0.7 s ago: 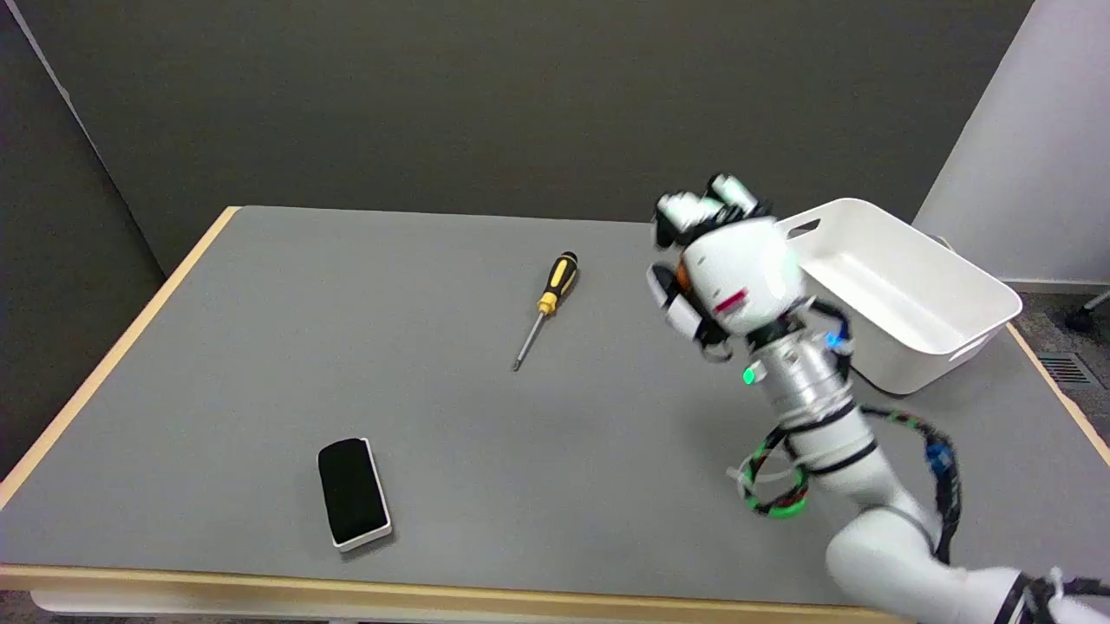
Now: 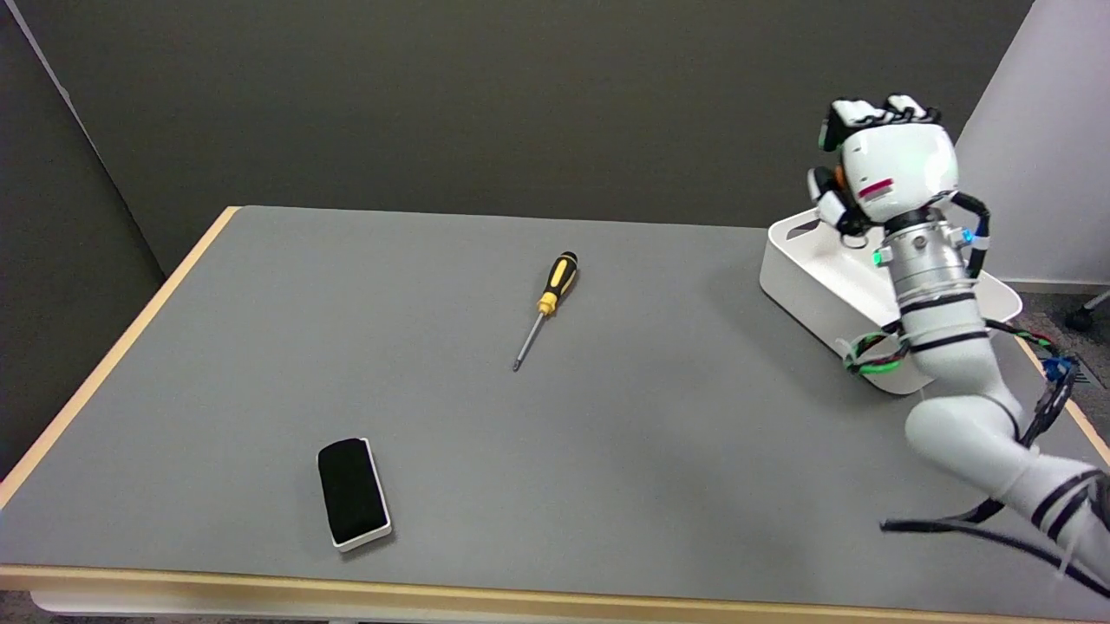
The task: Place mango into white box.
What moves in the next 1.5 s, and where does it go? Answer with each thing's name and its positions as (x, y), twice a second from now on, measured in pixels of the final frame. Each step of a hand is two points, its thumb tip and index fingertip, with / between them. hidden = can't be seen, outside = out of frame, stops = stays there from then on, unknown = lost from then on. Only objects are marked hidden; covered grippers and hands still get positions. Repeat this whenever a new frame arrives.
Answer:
orange mango: (867, 175) (900, 198) (905, 239) (881, 322)
white robot hand: (817, 175)/(832, 147) (860, 206)/(872, 180) (858, 253)/(867, 205) (834, 227)/(860, 172)

